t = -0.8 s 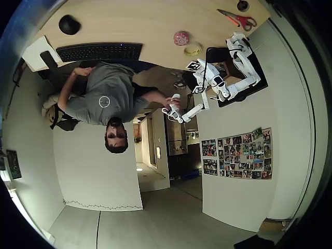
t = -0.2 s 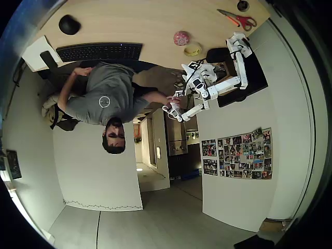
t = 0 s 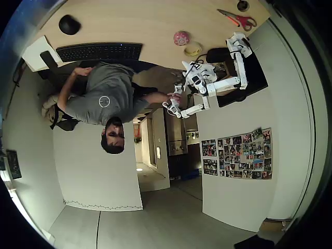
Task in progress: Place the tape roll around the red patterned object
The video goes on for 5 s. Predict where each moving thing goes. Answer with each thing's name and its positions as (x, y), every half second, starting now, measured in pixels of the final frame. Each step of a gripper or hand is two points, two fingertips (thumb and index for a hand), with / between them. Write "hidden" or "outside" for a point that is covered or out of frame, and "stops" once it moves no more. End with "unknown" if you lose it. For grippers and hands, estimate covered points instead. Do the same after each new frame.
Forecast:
masking tape roll: (192, 49) (192, 49) (192, 49) (188, 49) (189, 50) (199, 51) (204, 51) (195, 47) (187, 42) (180, 38) (182, 37)
white robot gripper: (182, 61)/(183, 72) (189, 52)/(186, 64) (191, 52)/(186, 53) (189, 52)/(185, 53) (190, 53)/(187, 54) (200, 56)/(197, 57) (205, 57)/(202, 59) (195, 53)/(192, 57) (185, 49)/(183, 55) (178, 47)/(176, 56) (184, 52)/(182, 64)
human hand on the left: (91, 68)/(96, 67) (91, 68)/(96, 67) (91, 68)/(96, 67) (91, 68)/(96, 67) (91, 68)/(96, 67) (91, 68)/(96, 67) (91, 68)/(96, 67) (91, 68)/(96, 67) (91, 68)/(96, 67) (92, 68)/(97, 67) (101, 68)/(105, 66)
human hand on the right: (167, 104)/(179, 102) (169, 97)/(181, 96) (171, 96)/(181, 96) (171, 96)/(180, 96) (173, 96)/(182, 95) (177, 96)/(188, 94) (180, 97)/(191, 94) (173, 97)/(184, 94) (166, 98)/(177, 94) (161, 100)/(173, 96) (167, 107)/(180, 104)

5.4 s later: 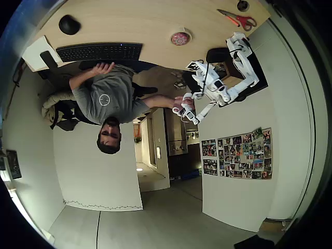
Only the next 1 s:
human hand on the left: (114, 67)/(114, 62) (120, 67)/(121, 60) (122, 68)/(122, 59)

